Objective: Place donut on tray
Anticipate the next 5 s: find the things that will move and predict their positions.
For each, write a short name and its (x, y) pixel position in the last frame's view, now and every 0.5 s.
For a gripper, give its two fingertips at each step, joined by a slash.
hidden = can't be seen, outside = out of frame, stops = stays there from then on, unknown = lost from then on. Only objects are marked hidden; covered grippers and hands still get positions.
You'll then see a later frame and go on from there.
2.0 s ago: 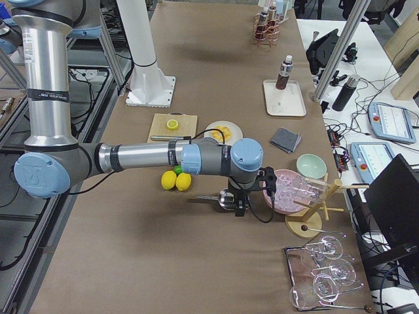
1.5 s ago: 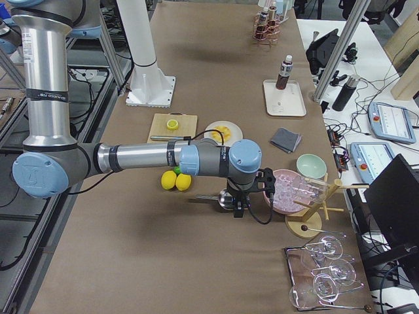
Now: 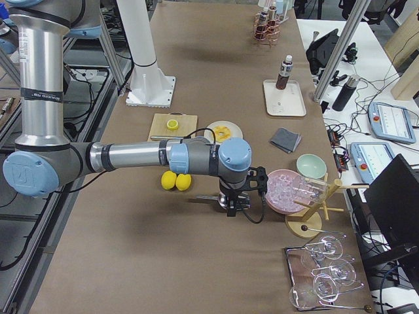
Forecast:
black two-finger gripper: (231, 217)/(231, 211) (229, 218)/(229, 212) (227, 219)/(227, 213) (228, 218)/(228, 212) (228, 217)/(228, 211) (228, 217)/(228, 211) (228, 217)/(228, 211) (228, 211)/(228, 206) (229, 193)/(229, 187) (229, 174)/(229, 169) (229, 162)/(229, 156)

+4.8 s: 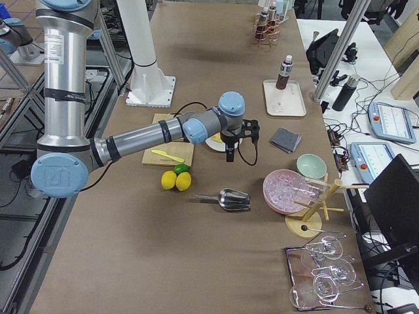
white round plate: (223, 136) (223, 136) (223, 136) (223, 136) (227, 126) (231, 116) (249, 109) (269, 102) (276, 100) (279, 100) (282, 99)
yellow glazed donut: (221, 133) hidden hidden hidden hidden hidden hidden hidden hidden hidden (282, 97)
black two-finger gripper: (230, 162)/(230, 157) (226, 161)/(226, 155) (223, 160)/(223, 154) (220, 158)/(220, 152) (223, 146)/(223, 141) (226, 134)/(226, 130) (245, 125)/(245, 121) (266, 115)/(266, 111) (274, 112)/(274, 108) (278, 111)/(278, 107) (282, 109)/(282, 106)

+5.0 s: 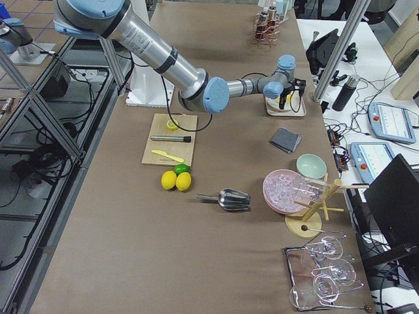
black two-finger gripper: (282, 109)/(282, 106) (283, 110)/(283, 106) (280, 114)/(280, 110) (271, 124)/(271, 119) (260, 150)/(260, 145) (247, 193)/(247, 188) (234, 235)/(234, 230) (232, 244)/(232, 238) stops

